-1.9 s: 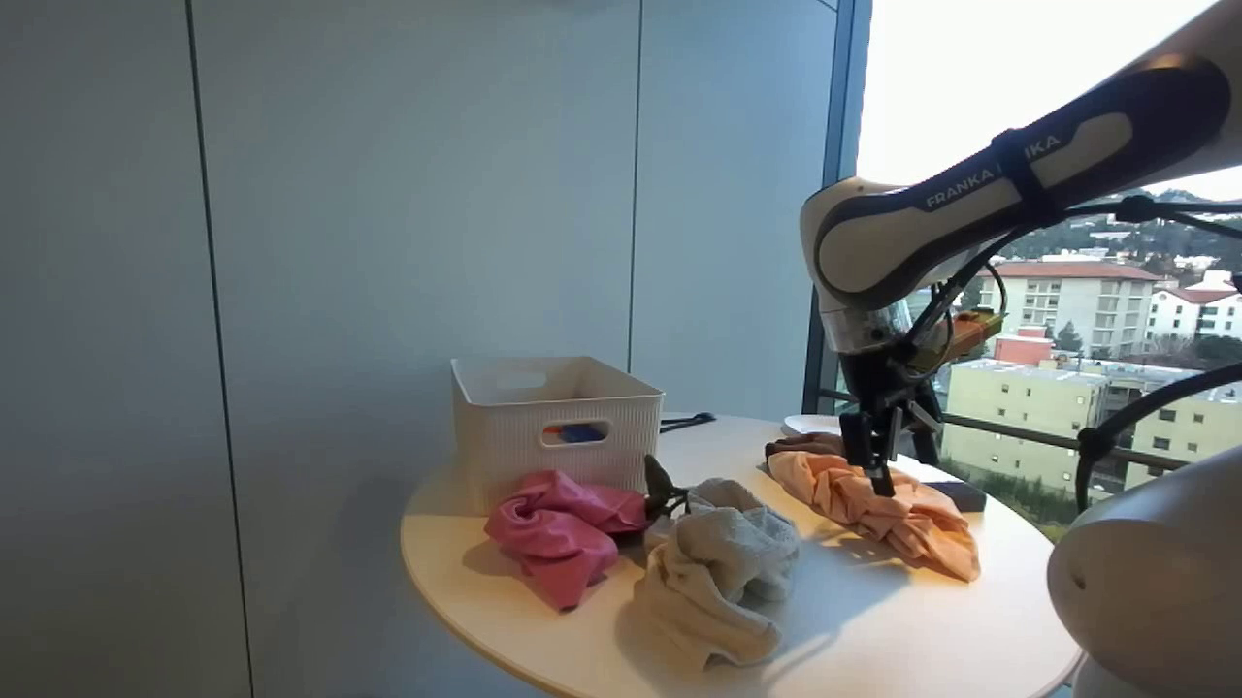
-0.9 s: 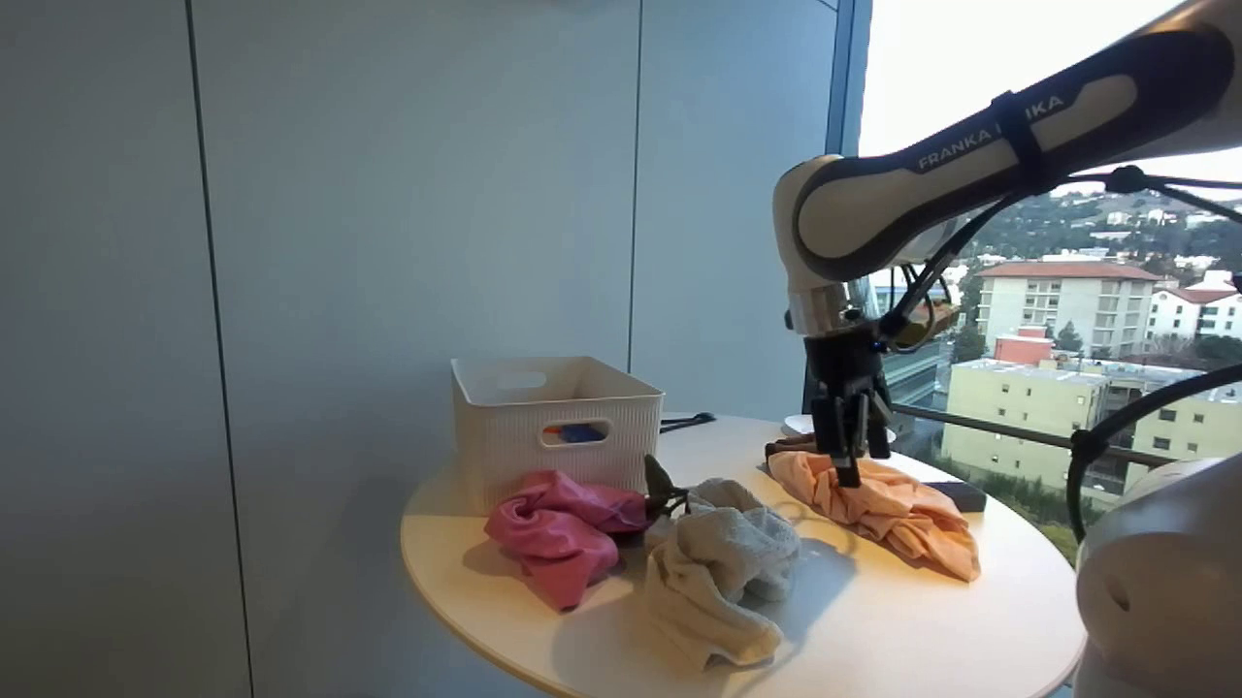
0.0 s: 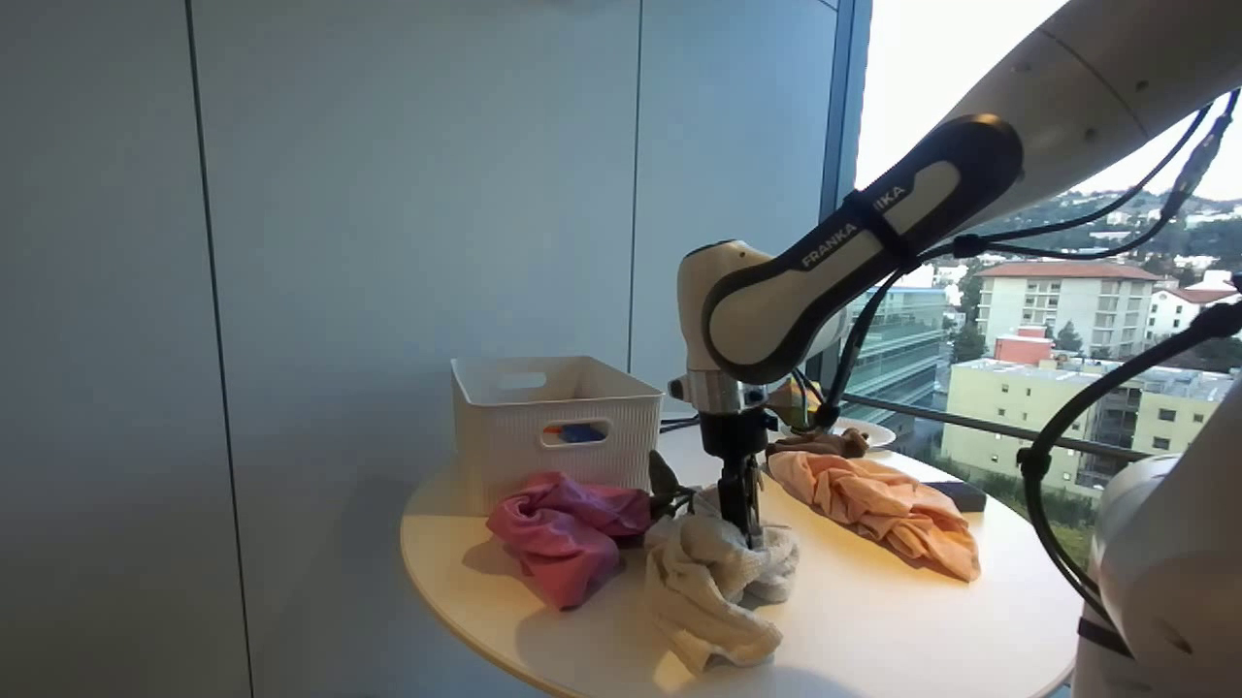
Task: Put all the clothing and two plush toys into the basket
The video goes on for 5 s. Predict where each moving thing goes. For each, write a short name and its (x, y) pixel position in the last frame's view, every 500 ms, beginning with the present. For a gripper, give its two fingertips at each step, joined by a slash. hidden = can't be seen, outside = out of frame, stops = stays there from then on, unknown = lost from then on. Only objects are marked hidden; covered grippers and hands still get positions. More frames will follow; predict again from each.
beige cloth: (718, 574) (717, 573) (718, 554) (729, 493) (650, 414) (592, 369) (550, 291) (576, 327) (593, 384) (578, 416) (577, 423)
gripper: (749, 520)/(744, 555) (743, 529)/(742, 542) (748, 501)/(748, 504) (752, 370)/(752, 373) (646, 251)/(645, 254) (579, 230)/(576, 234) (554, 138)/(551, 141) (591, 207)/(588, 210) (611, 303)/(600, 315) (661, 262)/(639, 290) (771, 325)/(764, 349)

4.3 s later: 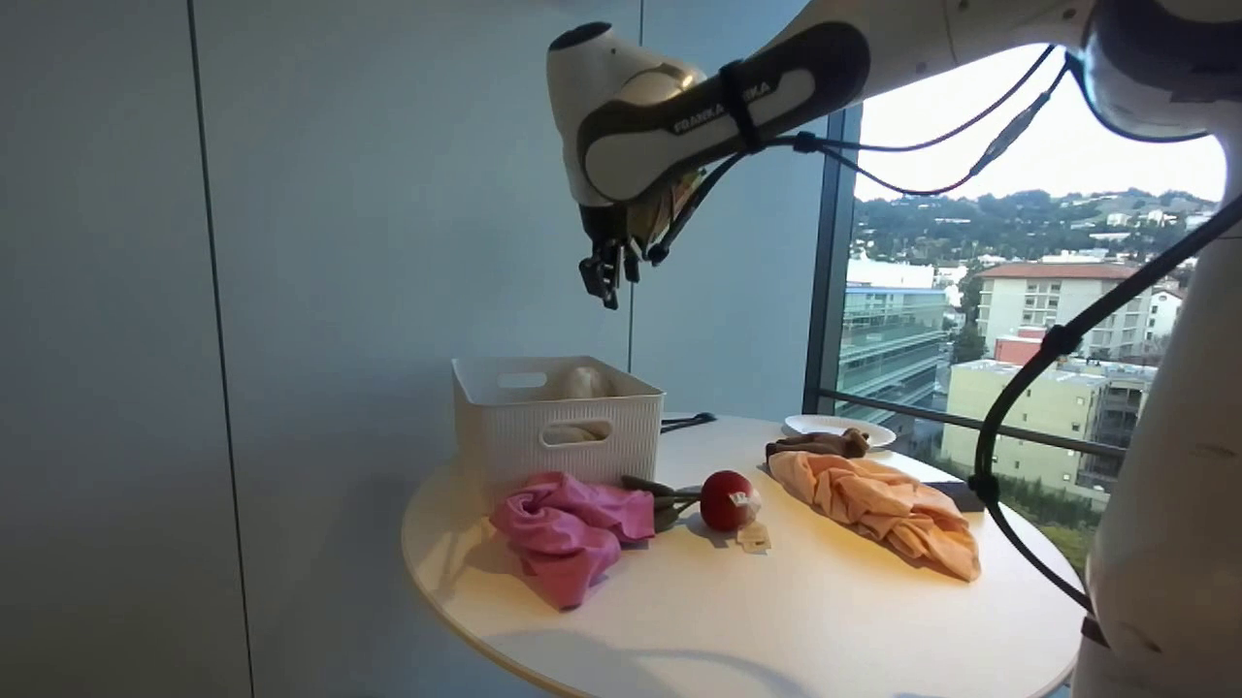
pink cloth: (563, 531) (563, 531) (563, 531) (563, 531) (563, 531) (563, 531) (564, 532) (568, 534) (571, 536) (578, 538) (587, 541)
gripper: (633, 278)/(614, 304) (747, 282)/(733, 308) (793, 406)/(801, 429) (794, 425)/(808, 450) (721, 503)/(749, 527) (659, 554)/(711, 579) (609, 545)/(676, 557) (543, 506)/(611, 509) (541, 525)/(613, 523) (554, 547)/(624, 527) (574, 568)/(610, 554)

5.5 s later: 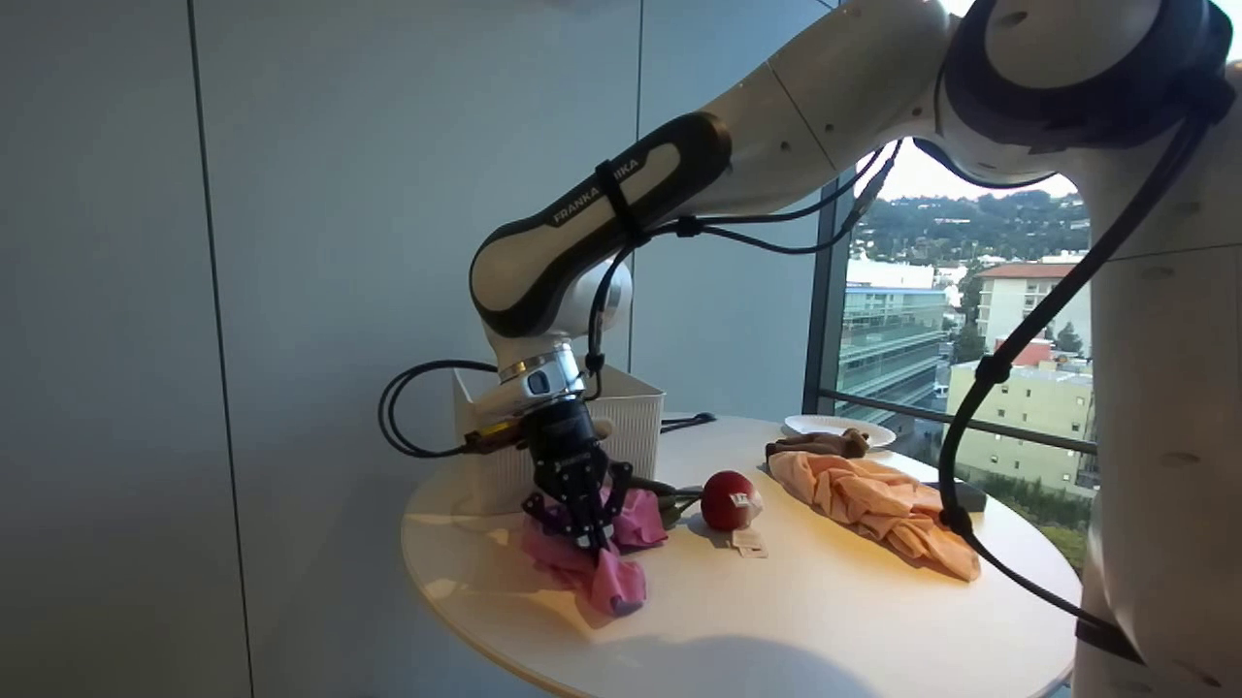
pink cloth: (594, 545) (581, 536) (532, 520) (408, 434) (383, 462) (365, 499) (329, 514) (380, 409) (511, 325) (586, 341) (580, 385)
gripper: (603, 564)/(607, 563) (589, 547)/(593, 545) (520, 410)/(526, 410) (430, 221)/(436, 222) (295, 62)/(298, 63) (309, 238)/(311, 239) (306, 400)/(308, 403) (378, 251)/(378, 254) (538, 182)/(537, 183) (589, 229)/(583, 239) (574, 255)/(548, 280)

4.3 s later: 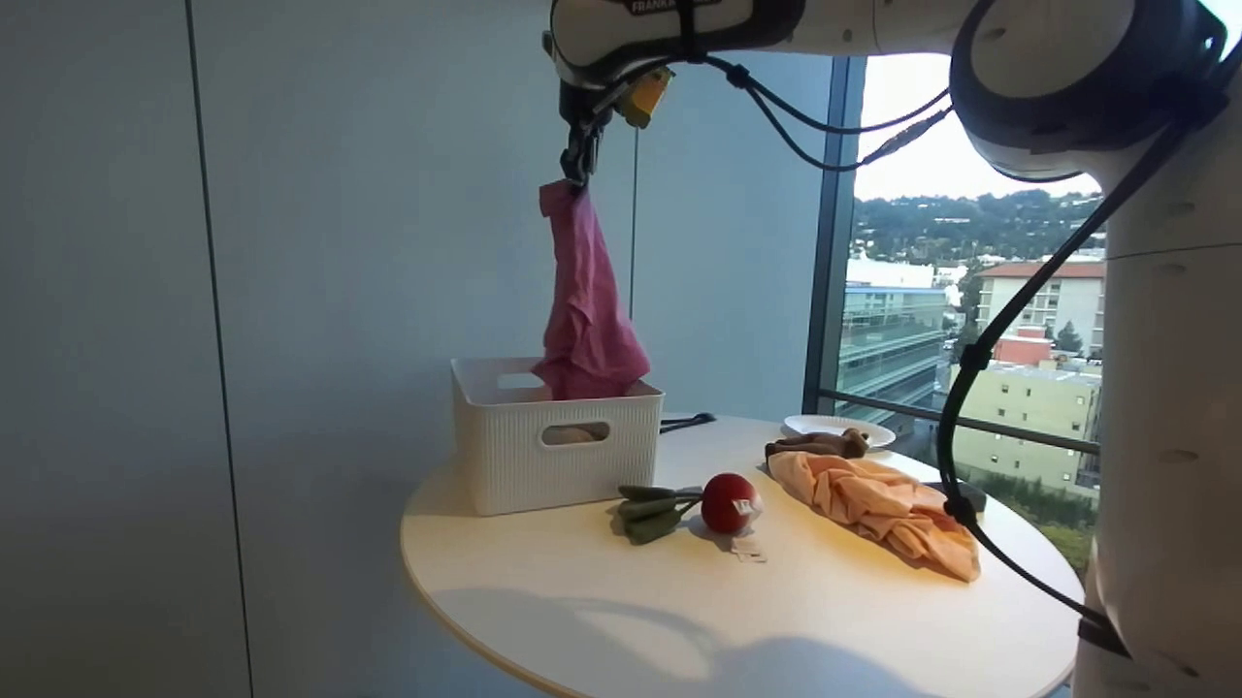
pink cloth: (588, 320) (583, 364) (578, 409) (576, 421) stops
gripper: (582, 191)/(580, 193) (567, 263)/(553, 281) (612, 252)/(577, 281) (622, 255)/(587, 285) (659, 307)/(625, 340) (740, 429)/(708, 461) (747, 491)/(720, 521) (750, 482)/(723, 513) (786, 478)/(777, 511) (781, 508)/(798, 544) (755, 496)/(797, 527)

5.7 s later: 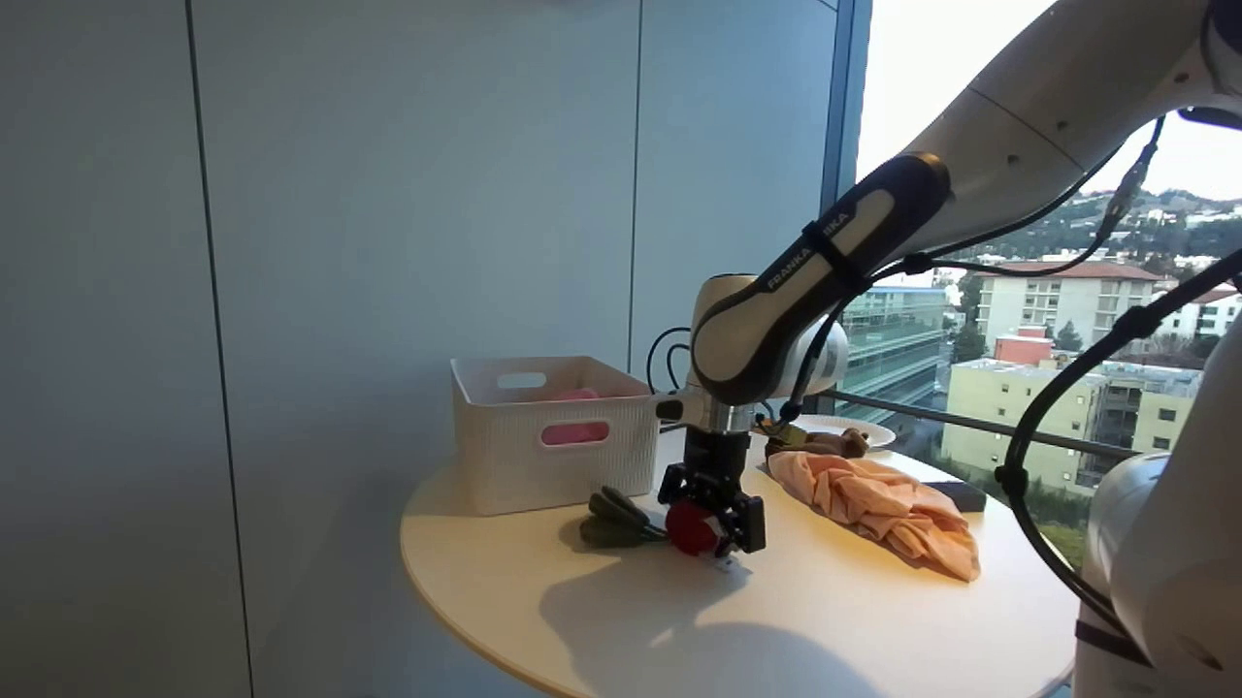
red radish plush toy: (662, 523) (643, 516) (617, 487) (585, 427) (554, 366) (526, 310) (554, 342) (578, 391) (584, 404) stops
gripper: (686, 548)/(722, 570) (678, 543)/(686, 550) (649, 485)/(653, 492) (643, 414)/(644, 419) (616, 365)/(615, 371) (544, 306)/(542, 311) (582, 319)/(576, 326) (601, 329)/(578, 359) (646, 266)/(609, 305) (748, 313)/(708, 352) (856, 399)/(816, 436)

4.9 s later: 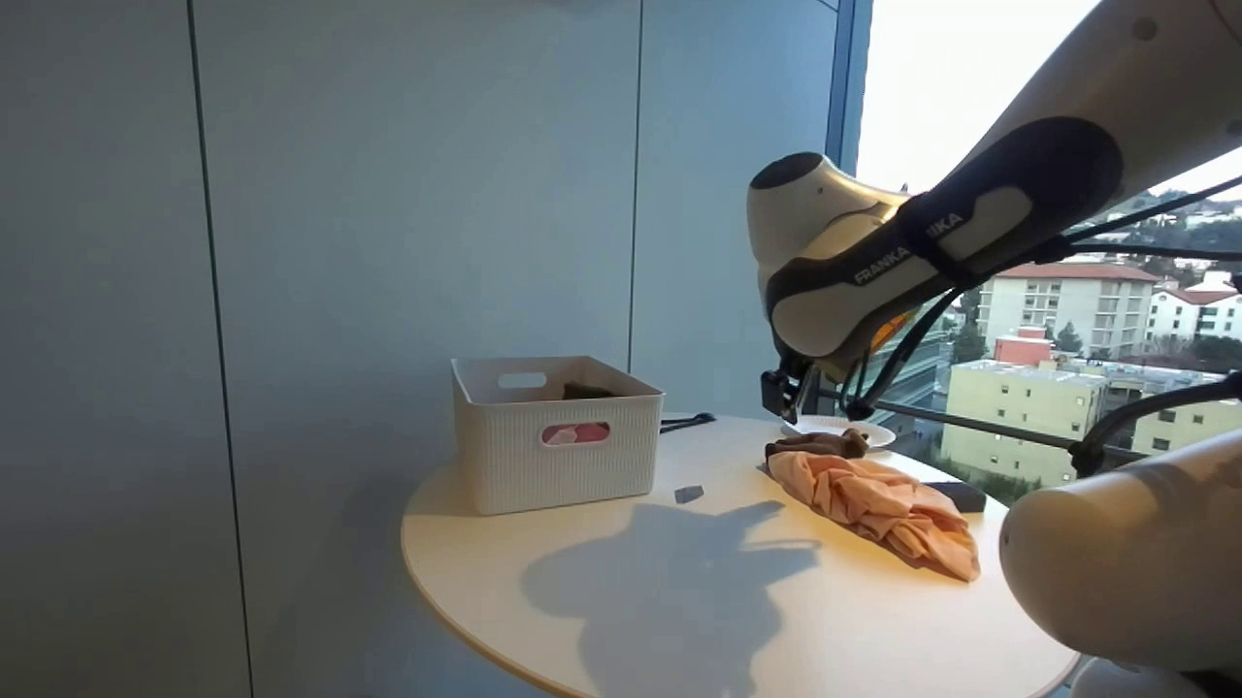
orange cloth: (879, 510) (879, 510) (876, 508) (861, 500) (831, 477) (800, 455) (741, 405) (656, 331) (581, 277) (570, 345) (561, 394)
gripper: (828, 379)/(789, 417) (896, 451)/(859, 486) (875, 499)/(836, 535) (851, 505)/(822, 526) (814, 506)/(808, 510) (797, 455)/(795, 457) (792, 367)/(788, 371) (709, 301)/(707, 303) (610, 223)/(607, 226) (592, 297)/(589, 300) (588, 358)/(574, 381)

